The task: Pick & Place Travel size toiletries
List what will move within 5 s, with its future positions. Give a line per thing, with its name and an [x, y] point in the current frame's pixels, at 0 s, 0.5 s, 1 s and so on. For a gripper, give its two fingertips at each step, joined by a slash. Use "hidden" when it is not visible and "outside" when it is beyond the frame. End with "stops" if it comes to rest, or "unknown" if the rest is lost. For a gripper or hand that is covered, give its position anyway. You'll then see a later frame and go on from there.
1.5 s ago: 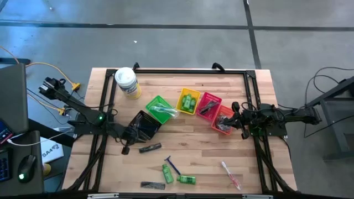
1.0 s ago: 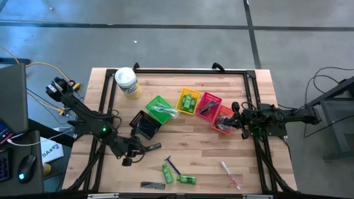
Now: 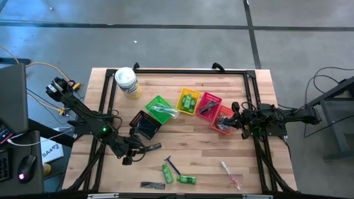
robot's left gripper: [145, 148]/[144, 154] [144, 147]/[143, 153] [142, 150]/[141, 155] [141, 150]/[141, 155] [143, 148]/[142, 153] [143, 148]/[143, 154] [144, 149]/[144, 155] [145, 152]/[144, 158] [146, 158]/[144, 163] [150, 155]/[147, 161] [160, 146]/[157, 152]

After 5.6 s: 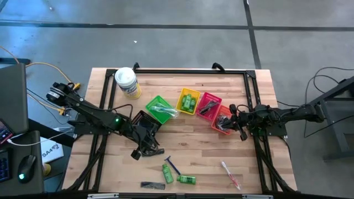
robot's left gripper: [159, 146]/[155, 151] [158, 146]/[155, 151] [157, 145]/[154, 151] [157, 145]/[154, 151] [157, 145]/[154, 151] [158, 145]/[155, 150] [157, 136]/[154, 141] [152, 127]/[149, 133] [150, 125]/[148, 130] [153, 125]/[152, 130] [165, 150]/[162, 155]
robot's right gripper: [221, 127]/[221, 126] [222, 127]/[222, 127] [222, 127]/[222, 127] [222, 127]/[222, 127] [222, 127]/[222, 127] [222, 128]/[222, 127] [222, 128]/[222, 128] [220, 121]/[220, 121] [220, 118]/[220, 118] [219, 120]/[219, 120] [218, 121]/[218, 121]

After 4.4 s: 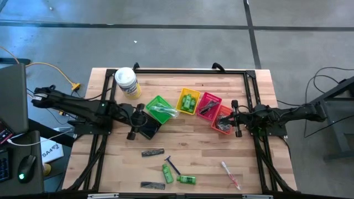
blue razor: [173, 165] [173, 165] [173, 165] [173, 165] [173, 165] [175, 163] [176, 161] [171, 159] [152, 133] hidden hidden
robot's left gripper: [151, 125]/[149, 130] [163, 144]/[161, 148] [177, 162]/[171, 171] [177, 162]/[171, 171] [176, 158]/[171, 167] [173, 160]/[171, 164] [171, 161]/[171, 161] [169, 159]/[169, 159] [146, 127]/[146, 128] [143, 124]/[143, 125] [143, 124]/[142, 125]

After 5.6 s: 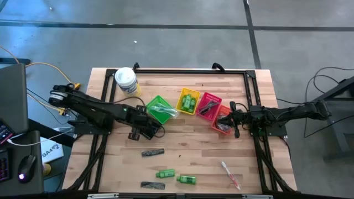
robot's left gripper: [144, 121]/[142, 128] [148, 119]/[148, 121] [145, 118]/[145, 118] stops

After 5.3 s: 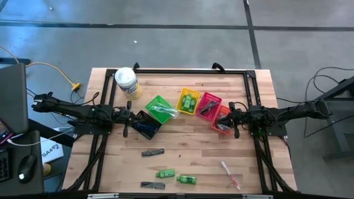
wrapped black comb: [153, 153] [153, 153] [153, 153] [153, 153] [154, 152] [155, 152] [169, 145] [176, 141] stops
robot's left gripper: [145, 121]/[145, 121] [144, 122]/[144, 122] [144, 122]/[144, 122] [142, 134]/[142, 134] [142, 152]/[142, 152] [149, 155]/[149, 155] [160, 148]/[160, 148] [172, 145]/[172, 145] [165, 146]/[165, 146] [146, 133]/[146, 133] [141, 131]/[141, 131]
robot's right gripper: [217, 122]/[217, 122] [214, 121]/[214, 121] [206, 129]/[206, 129] [205, 130]/[205, 130] [205, 130]/[205, 130] [205, 130]/[205, 130] [205, 132]/[205, 132] [192, 137]/[192, 137] [185, 138]/[185, 134] [181, 142]/[179, 135] [179, 143]/[177, 136]

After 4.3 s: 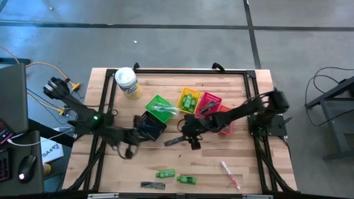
robot's left gripper: [153, 139]/[153, 139] [141, 131]/[141, 131] stops
robot's right gripper: [183, 140]/[182, 132] [178, 140]/[176, 133] [179, 144]/[177, 137] [182, 146]/[180, 139] [184, 145]/[183, 138] [183, 142]/[183, 139] [182, 140]/[182, 140] [183, 137]/[183, 137] [184, 139]/[184, 138] [185, 140]/[185, 133] [186, 137]/[186, 136]

